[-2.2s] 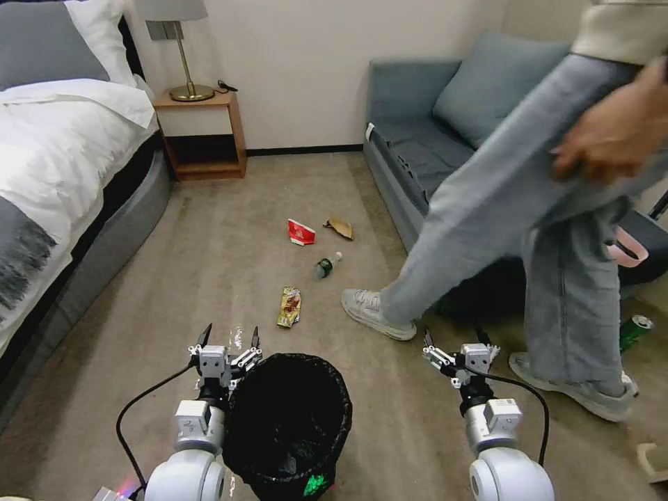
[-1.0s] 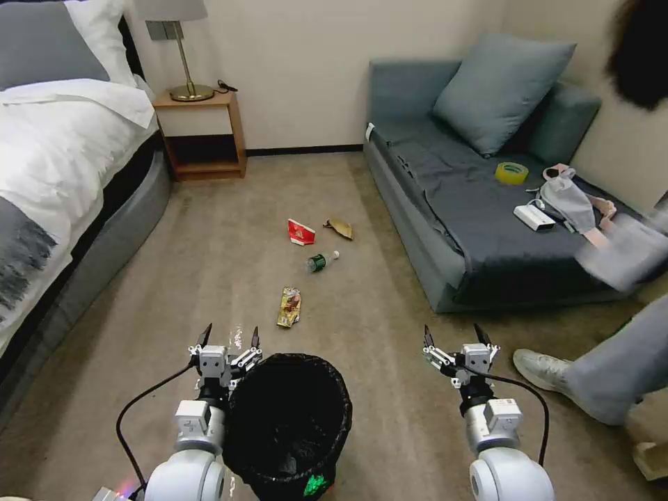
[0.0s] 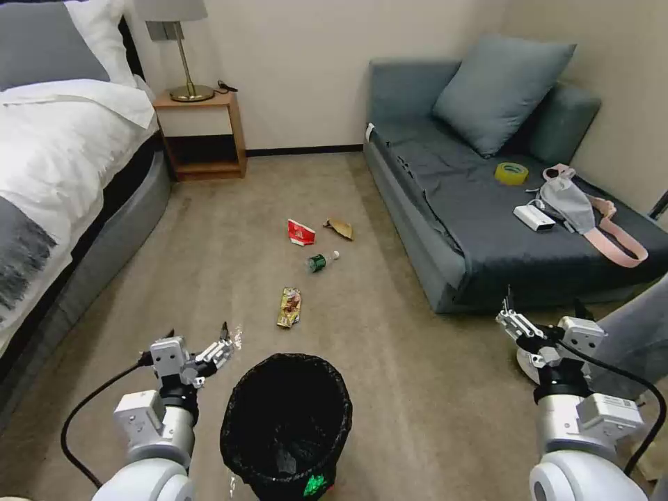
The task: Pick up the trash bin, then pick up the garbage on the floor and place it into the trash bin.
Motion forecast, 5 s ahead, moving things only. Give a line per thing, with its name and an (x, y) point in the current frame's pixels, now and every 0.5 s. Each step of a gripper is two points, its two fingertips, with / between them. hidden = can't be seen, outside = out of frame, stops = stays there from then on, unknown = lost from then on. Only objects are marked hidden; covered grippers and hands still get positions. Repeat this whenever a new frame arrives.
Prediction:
black-lined trash bin: (286, 428) (286, 428) (286, 428) (286, 428) (286, 428) (286, 428) (291, 426) (273, 411) (247, 401) (237, 396) (230, 387)
robot's left gripper: (173, 337)/(227, 328) (193, 386)/(245, 374) (209, 416)/(258, 402) (213, 430)/(260, 413) (221, 435)/(261, 420) (233, 433)/(250, 427) (239, 428)/(241, 427) (216, 404)/(217, 404) (187, 391)/(188, 390) (175, 387)/(176, 386) (170, 383)/(172, 383)
robot's right gripper: (575, 303)/(509, 290) (573, 302)/(508, 290) (570, 304)/(506, 292) (567, 304)/(504, 292) (566, 304)/(504, 292) (568, 304)/(505, 292) (567, 302)/(504, 290) (570, 296)/(508, 282) (580, 288)/(518, 272) (565, 283)/(506, 271) (561, 284)/(503, 273)

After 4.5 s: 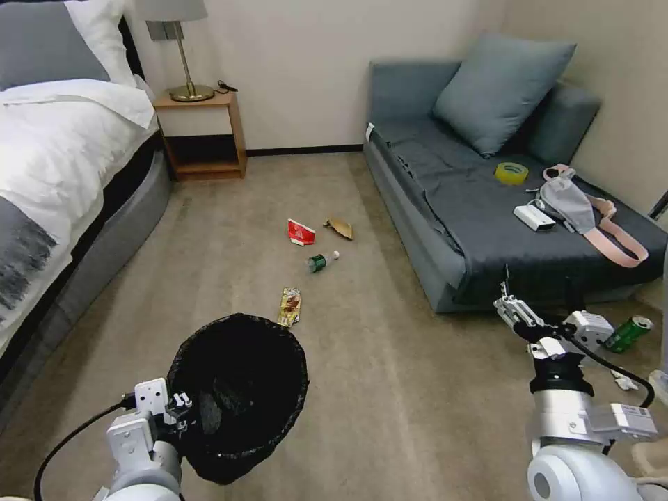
black-lined trash bin: (237, 396) (230, 387) (223, 379) (215, 372) (206, 367) (202, 364) (201, 362) (197, 358) (193, 354) stops
gold snack wrapper: (289, 307) (287, 320) (285, 333) (282, 347) (279, 367) (277, 389) (274, 409) (273, 414) (273, 415) (273, 419) (272, 422)
plastic bottle with green label: (322, 262) (320, 272) (319, 281) (318, 292) (317, 305) (317, 320) (317, 335) (317, 339) (316, 340) stops
robot's left gripper: (175, 387)/(176, 386) (170, 383)/(172, 383) (159, 374)/(160, 373) (153, 368)/(155, 368) (143, 365)/(145, 365) (139, 363)/(141, 362) (138, 361)/(140, 360) (130, 357)/(132, 356) stops
robot's right gripper: (565, 283)/(506, 271) (561, 284)/(503, 273) (559, 284)/(500, 273) (556, 284)/(498, 273) (553, 285)/(495, 275) (551, 285)/(493, 275) (547, 284)/(489, 275) (541, 280)/(483, 273) (538, 277)/(481, 271) (533, 278)/(476, 272) (527, 274)/(471, 270)

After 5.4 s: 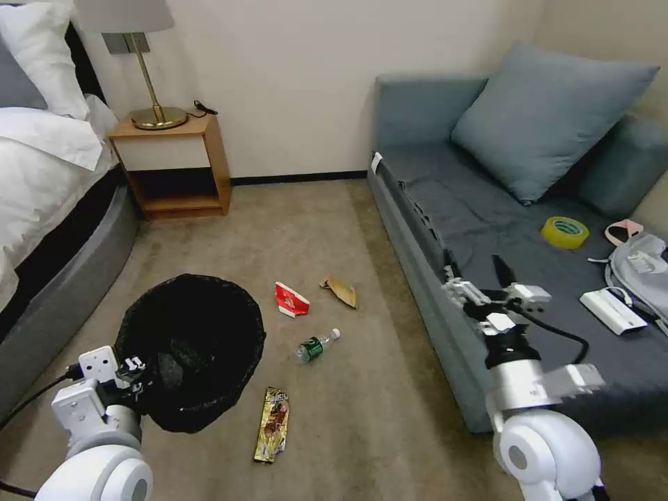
black-lined trash bin: (189, 352) (183, 349) (174, 345) (167, 344) (158, 348) (153, 351) (149, 355) (145, 356) (141, 358) stops
robot's left gripper: (127, 352)/(128, 351) (120, 348)/(122, 348) (111, 347)/(112, 346) (103, 348)/(104, 347) (93, 351)/(95, 350) (87, 355)/(88, 355) (81, 361)/(83, 360) (77, 361)/(78, 360) (68, 365)/(70, 364) stops
robot's right gripper: (493, 260)/(445, 255) (425, 273)/(385, 270) (376, 291)/(340, 294) (334, 331)/(300, 339) (310, 358)/(277, 369) (299, 384)/(268, 402) (296, 402)/(267, 423) (293, 405)/(266, 428) (287, 411)/(260, 437) (294, 403)/(268, 428) (294, 404)/(269, 430)

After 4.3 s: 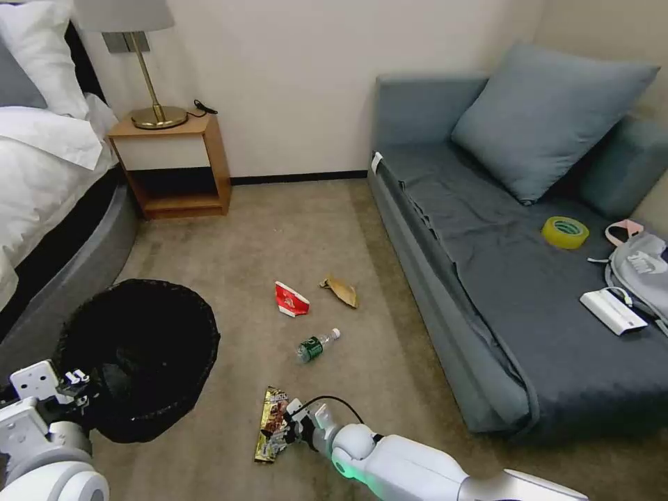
black-lined trash bin: (138, 359) (137, 359) (137, 359) (137, 359) (138, 356) (139, 353) (149, 352) (159, 353) (165, 352) (168, 352) (175, 351)
gold snack wrapper: (271, 425) (270, 425) (269, 425) (268, 426) (273, 424) (283, 401) (308, 355) (288, 327) (246, 325) (199, 330) (189, 340)
robot's left gripper: (65, 365)/(67, 364) (67, 363)/(69, 363) (66, 365)/(68, 364) (65, 366)/(67, 365) (67, 363)/(69, 362) (70, 360)/(71, 359) (83, 357)/(84, 356) (97, 357)/(98, 357) (102, 358)/(104, 357) (108, 356)/(110, 356) (114, 355)/(116, 354)
robot's right gripper: (290, 407)/(263, 432) (296, 403)/(270, 428) (291, 408)/(266, 435) (281, 416)/(267, 430) (277, 420)/(277, 420) (282, 398)/(282, 398) (313, 347)/(313, 347) (298, 322)/(298, 322) (240, 311)/(240, 311) (195, 326)/(195, 326) (194, 340)/(193, 341)

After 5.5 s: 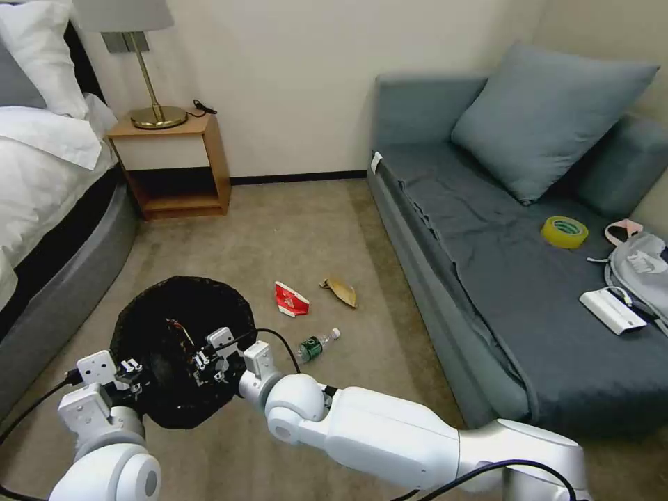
black-lined trash bin: (183, 351) (183, 351) (181, 350) (170, 344) (169, 343) (167, 343) (165, 342) (163, 341) stops
gold snack wrapper: (188, 351) (186, 356) (183, 356) (174, 351) (173, 349) (172, 348) (171, 347) stops
plastic bottle with green label: (315, 347) (315, 347) (315, 347) (315, 347) (315, 347) (315, 347) (315, 349) (315, 361) (315, 373) (315, 388) (314, 401)
robot's left gripper: (121, 354)/(122, 354) (121, 354)/(123, 353) (118, 354)/(120, 354) (108, 349)/(109, 348) (107, 346)/(108, 345) (105, 346)/(106, 345) (102, 345)/(103, 345) (100, 344)/(102, 343) stops
robot's right gripper: (193, 343)/(187, 347) (208, 318)/(179, 335) (293, 233)/(249, 252) (481, 206)/(423, 211) (500, 264)/(437, 262) (486, 273)/(425, 272) (478, 272)/(418, 273) (473, 271)/(414, 273) (469, 273)/(412, 275) (461, 275)/(404, 278) (452, 273)/(397, 278)

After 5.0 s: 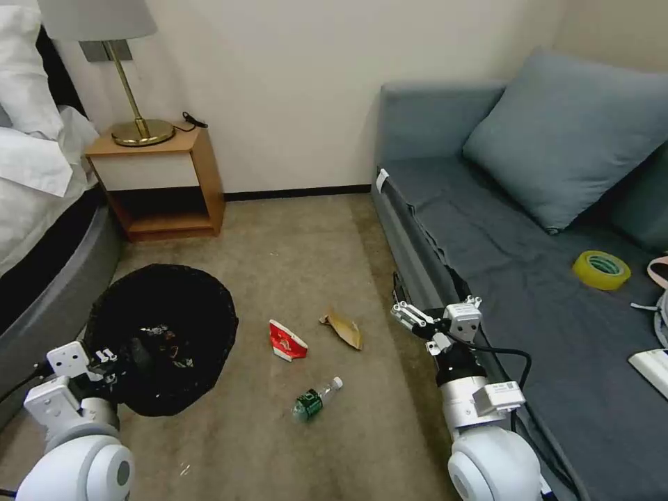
robot's left gripper: (97, 344)/(98, 343) (95, 344)/(97, 343) (93, 345)/(95, 345) (91, 346)/(93, 345) (92, 347)/(94, 346) (87, 348)/(89, 347) (87, 349)/(89, 348) stops
robot's right gripper: (452, 273)/(397, 278) (399, 259)/(352, 275) (333, 264)/(303, 294) (309, 319)/(303, 360) (305, 349)/(313, 388) (305, 375)/(319, 411) (314, 383)/(327, 418) (313, 379)/(325, 414) (309, 377)/(320, 412) (311, 386)/(317, 410) (313, 394)/(315, 403)

